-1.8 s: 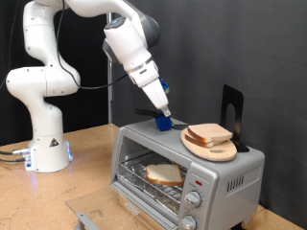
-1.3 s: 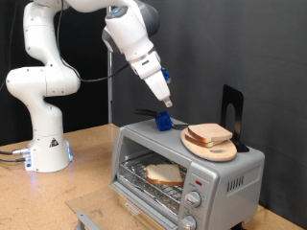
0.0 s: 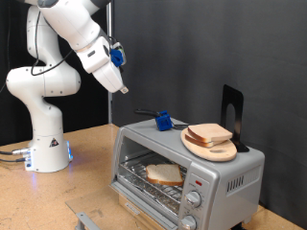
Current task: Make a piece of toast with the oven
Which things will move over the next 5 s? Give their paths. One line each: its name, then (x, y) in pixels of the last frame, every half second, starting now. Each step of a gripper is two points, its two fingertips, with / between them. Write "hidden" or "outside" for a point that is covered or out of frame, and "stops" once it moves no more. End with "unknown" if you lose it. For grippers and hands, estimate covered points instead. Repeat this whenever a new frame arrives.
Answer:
gripper: (125, 90)/(121, 74) (114, 87)/(112, 69) (89, 91)/(91, 71) (84, 90)/(87, 66) (70, 91)/(73, 69) (67, 104)/(72, 79) (62, 109)/(73, 81) (58, 110)/(69, 81) (35, 132)/(50, 101) (22, 145)/(39, 114) (28, 153)/(43, 121)

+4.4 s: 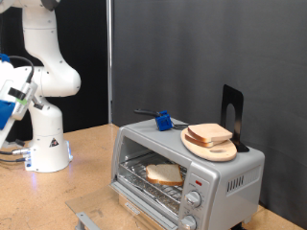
glass oven door with grey handle: (118, 216) (118, 216) (118, 216) (118, 216) (118, 216) (118, 216) (118, 216) (118, 216) (118, 216) (119, 212) (124, 200)
gripper: (24, 143)/(40, 112) (27, 148)/(42, 116) (33, 184)/(51, 154) (31, 214)/(51, 186) (33, 220)/(49, 190) (34, 226)/(51, 197) outside/(57, 203) (52, 228)/(67, 202) (68, 221)/(81, 194) (79, 201)/(89, 173) (85, 177)/(92, 149)

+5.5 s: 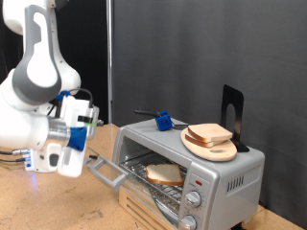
glass oven door with grey handle: (130, 186) (138, 181) (146, 176) (149, 174) stops
gripper: (96, 157)/(101, 128) (107, 142)/(114, 115) (117, 141)/(126, 116) (98, 141)/(107, 115) (94, 137)/(102, 110) (101, 141)/(110, 112) (105, 158)/(117, 127) (100, 166)/(114, 134) (106, 178)/(121, 145) (114, 193)/(130, 158) (129, 221)/(146, 184)

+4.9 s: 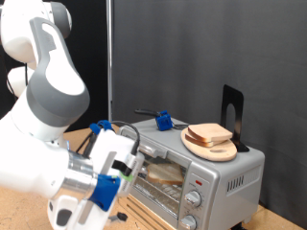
gripper: (126, 216)/(143, 179) outside/(163, 207) outside/(171, 198) outside/(171, 194) outside/(171, 208) outside/(170, 204) outside/(174, 207) outside/(177, 210) outside/(183, 206) outside/(186, 205) outside/(185, 202)

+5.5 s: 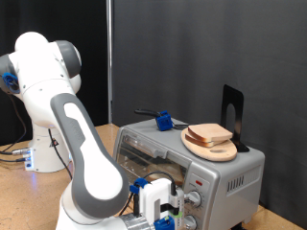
gripper: outside/(187, 202) outside/(189, 204) outside/(189, 207) outside/(189, 207) outside/(188, 212) (186, 225)/(186, 221) (186, 227)/(186, 226) outside/(187, 222) outside/(188, 211) outside/(188, 209) outside/(191, 210)

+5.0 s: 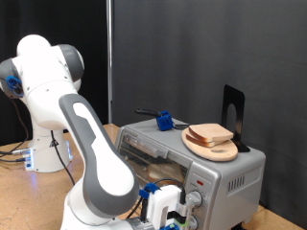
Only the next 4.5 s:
gripper: outside/(191, 210) outside/(194, 210) outside/(198, 221) (198, 228)/(198, 227) outside/(197, 227) outside/(189, 222) outside/(186, 218) outside/(185, 217) outside/(185, 215) outside/(184, 220)

